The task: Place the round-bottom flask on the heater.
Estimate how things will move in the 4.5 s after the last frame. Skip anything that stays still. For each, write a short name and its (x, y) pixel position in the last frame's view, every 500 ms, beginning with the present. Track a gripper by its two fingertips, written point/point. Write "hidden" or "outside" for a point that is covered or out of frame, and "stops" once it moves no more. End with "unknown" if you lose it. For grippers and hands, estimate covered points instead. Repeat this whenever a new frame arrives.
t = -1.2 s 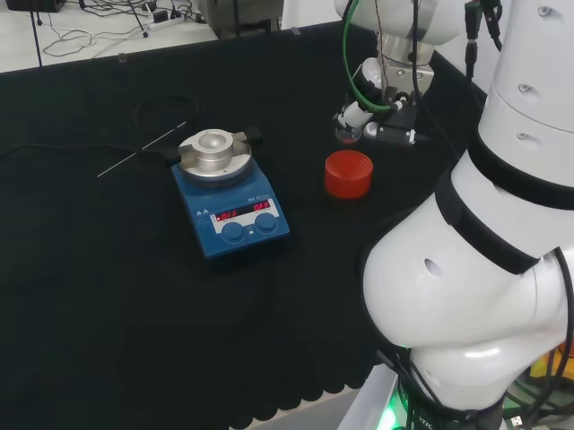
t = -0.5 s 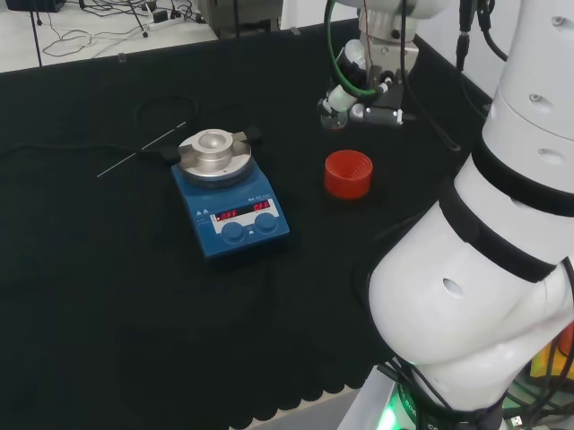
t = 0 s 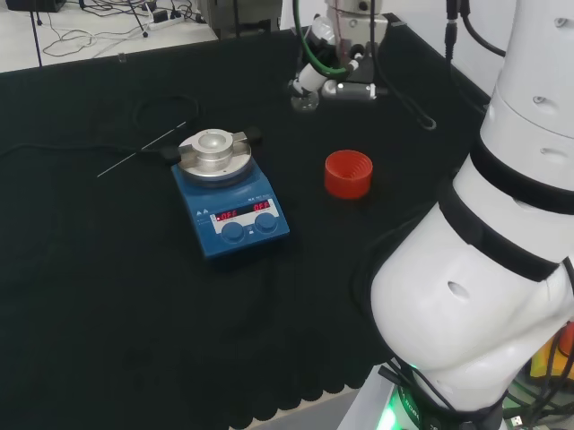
glass round-bottom flask: (304, 99) (264, 102) (234, 103) (217, 116) (212, 123) (211, 129) (211, 134) (211, 137) stops
robot gripper: (290, 87)/(302, 97) (248, 90)/(262, 99) (218, 90)/(232, 99) (200, 104)/(215, 112) (194, 113)/(210, 120) (192, 117)/(208, 124) (190, 122)/(206, 128) (191, 124)/(207, 130) (196, 122)/(212, 129) (202, 120)/(216, 128)

